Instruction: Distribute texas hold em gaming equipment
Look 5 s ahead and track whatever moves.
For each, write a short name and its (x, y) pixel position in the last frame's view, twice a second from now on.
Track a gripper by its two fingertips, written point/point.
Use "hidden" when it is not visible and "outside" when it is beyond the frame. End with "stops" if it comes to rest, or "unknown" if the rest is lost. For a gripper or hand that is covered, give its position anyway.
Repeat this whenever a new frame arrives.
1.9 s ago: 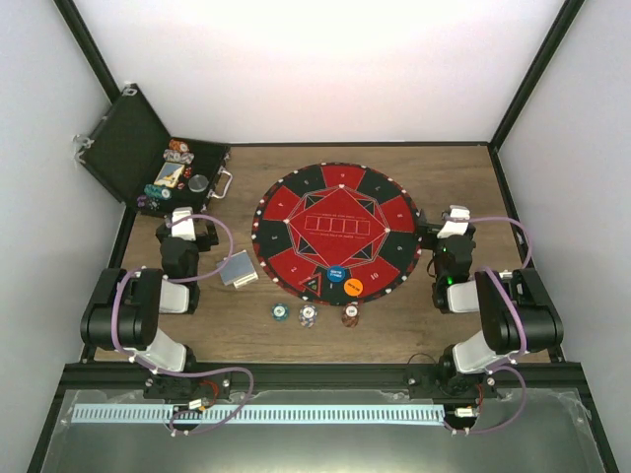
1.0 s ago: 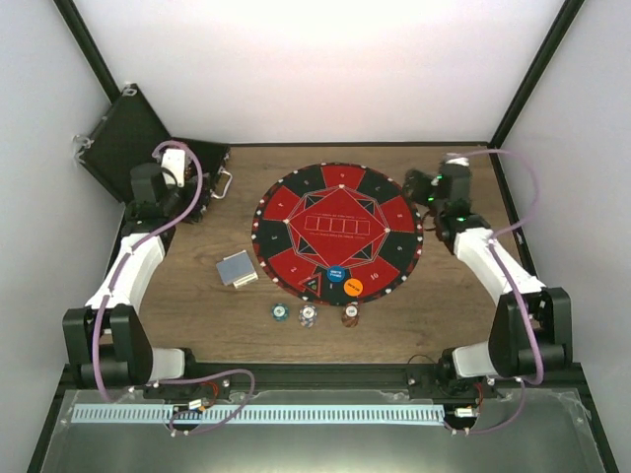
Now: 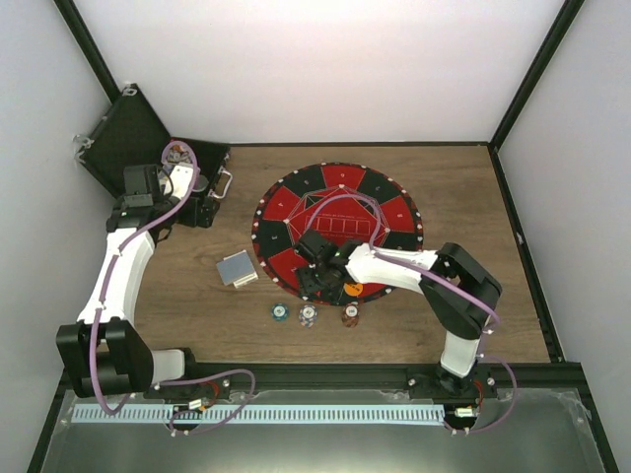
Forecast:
robot's right gripper: (300, 285)/(322, 278) (303, 288)/(321, 283) (299, 283)/(313, 279) (283, 257)/(294, 253) (276, 245)/(290, 239) (310, 256)/(337, 247) (326, 281)/(350, 273) (327, 278)/(344, 272) (326, 252)/(337, 248) (331, 199)/(342, 197) (327, 196)/(344, 193)

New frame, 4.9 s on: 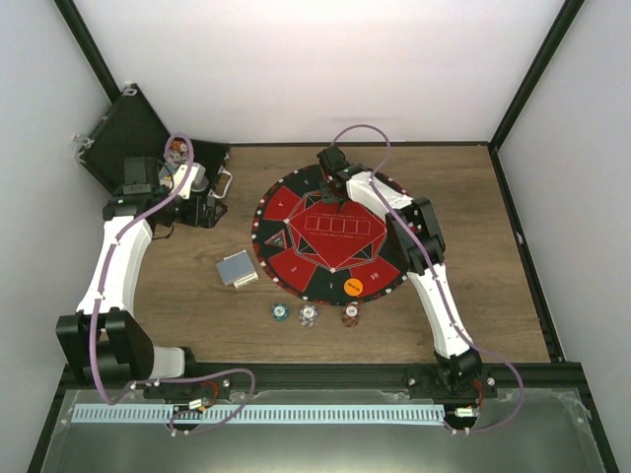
orange big blind button: (353, 287) (353, 287) (353, 287) (358, 286) (363, 285) (367, 284) hidden hidden (377, 279) hidden hidden
robot's left gripper: (195, 200)/(226, 209) (197, 199)/(227, 208) (198, 197)/(228, 206) (197, 196)/(227, 206) (196, 196)/(227, 206) (196, 196)/(226, 206) (195, 196)/(226, 206) (194, 195)/(225, 205) (194, 194)/(225, 205) (187, 190)/(220, 200) (183, 192)/(217, 201)
robot's right gripper: (328, 196)/(343, 193) (338, 229)/(362, 225) (337, 284)/(360, 278) (341, 288)/(363, 283) (356, 276)/(376, 274) (360, 272)/(387, 269) (356, 287)/(382, 284) (366, 280)/(384, 278) (351, 269)/(379, 264) (275, 288)/(301, 272) (270, 313)/(292, 295)

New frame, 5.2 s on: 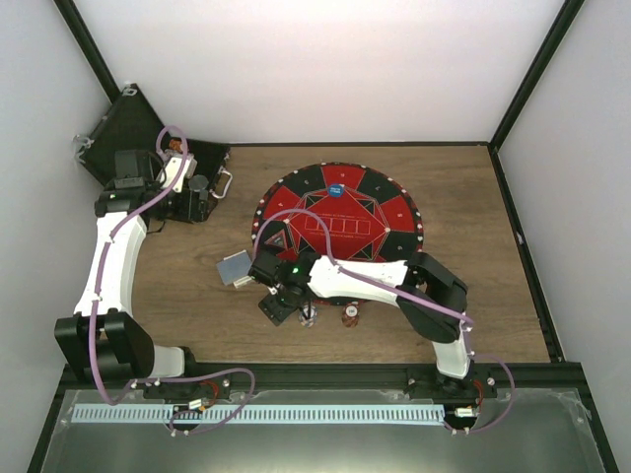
robot's right gripper: (270, 316)/(290, 298) (272, 317)/(288, 302) (275, 314)/(286, 304) (271, 310)/(283, 299) (276, 258)/(290, 250) (290, 252)/(302, 245) (284, 248)/(296, 242) (279, 249)/(298, 239) (268, 272)/(293, 256) (261, 316)/(284, 294) (267, 322)/(288, 301)

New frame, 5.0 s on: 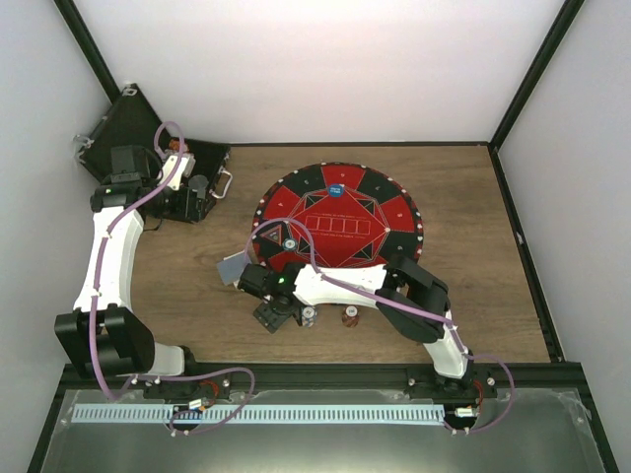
robot's right gripper: (267, 322)/(288, 301) (270, 318)/(285, 304) (272, 316)/(284, 305) (281, 283)/(294, 273) (321, 195)/(335, 192) (338, 196)/(351, 194) (339, 191)/(352, 190) (334, 188)/(361, 185) (282, 269)/(308, 252) (267, 318)/(289, 296) (268, 321)/(286, 303)

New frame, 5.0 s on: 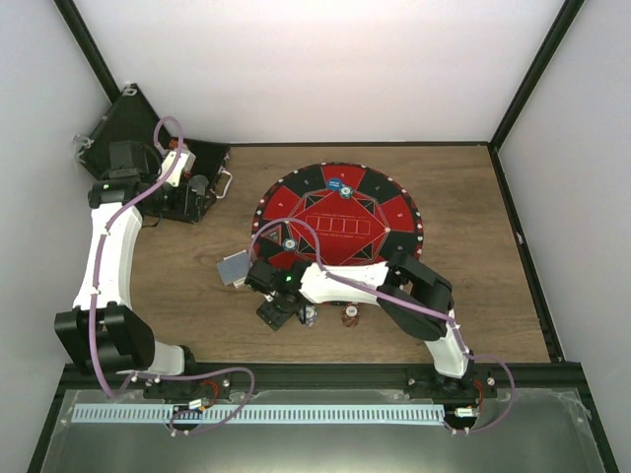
robot's right gripper: (268, 321)/(286, 303) (272, 319)/(284, 306) (276, 313)/(286, 302) (327, 259)/(341, 253) (359, 256)/(373, 254) (357, 257)/(381, 254) (306, 257)/(337, 245) (290, 310)/(318, 290) (296, 317)/(318, 301) (297, 318)/(315, 305) (298, 316)/(311, 307)

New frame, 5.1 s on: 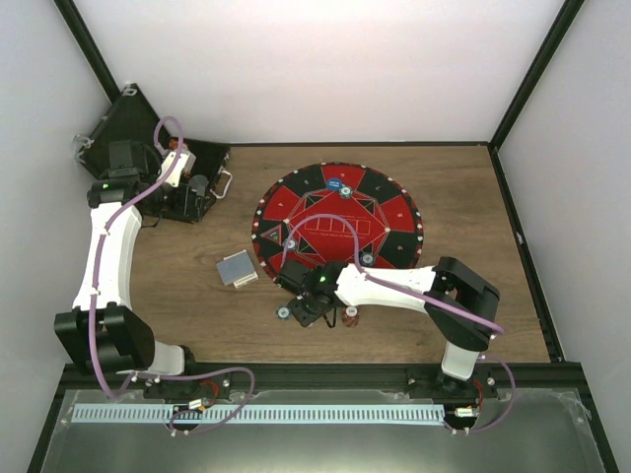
robot's right gripper: (298, 316)/(311, 307) (296, 309)/(309, 299) (284, 264)/(297, 256) (279, 231)/(293, 226) (286, 229)/(299, 225) (279, 227)/(298, 219) (287, 236)/(312, 224) (287, 323)/(313, 302) (289, 323)/(313, 304) (296, 321)/(316, 306) (299, 317)/(312, 308)

